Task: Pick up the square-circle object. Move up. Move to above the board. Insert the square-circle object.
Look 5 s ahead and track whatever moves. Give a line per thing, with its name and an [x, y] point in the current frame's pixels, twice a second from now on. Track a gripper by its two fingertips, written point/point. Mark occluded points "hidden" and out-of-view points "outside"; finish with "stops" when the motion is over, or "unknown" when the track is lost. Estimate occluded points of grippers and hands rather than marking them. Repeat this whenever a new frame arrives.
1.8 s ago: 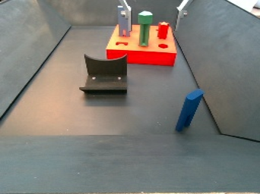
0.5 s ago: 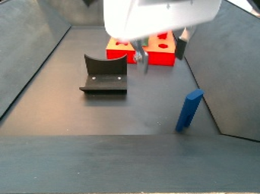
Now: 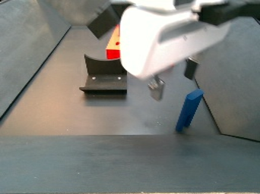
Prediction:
dark blue square-circle peg: [189, 110] [189, 110] [189, 110] [189, 110] [191, 111] [192, 111] [190, 100] [188, 82] [186, 64] [180, 33] [172, 15]
gripper: [160, 97]/[188, 80] [174, 104]/[198, 85] [176, 118]/[199, 98] [183, 125]/[205, 103] [187, 116]/[197, 106] [187, 117]/[197, 108] [186, 116]/[197, 107] [191, 102]/[202, 93] [181, 72]/[193, 66] [174, 34]/[188, 30] outside

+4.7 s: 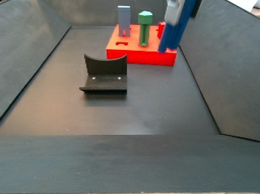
dark blue square-circle peg: [177, 21] [169, 11] [161, 0] hidden hidden hidden hidden hidden [165, 2] [165, 4] [165, 9]
gripper: [174, 19]/[188, 16] outside outside outside outside outside outside outside outside [158, 1]/[168, 1] [159, 9]/[169, 9]

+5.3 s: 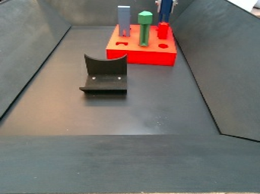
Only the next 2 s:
dark blue square-circle peg: [165, 12] [164, 14] [164, 17] stops
gripper: [160, 11]/[169, 12] [158, 15]/[167, 15] [159, 17]/[168, 17] [159, 20]/[168, 20] [158, 19]/[168, 20]

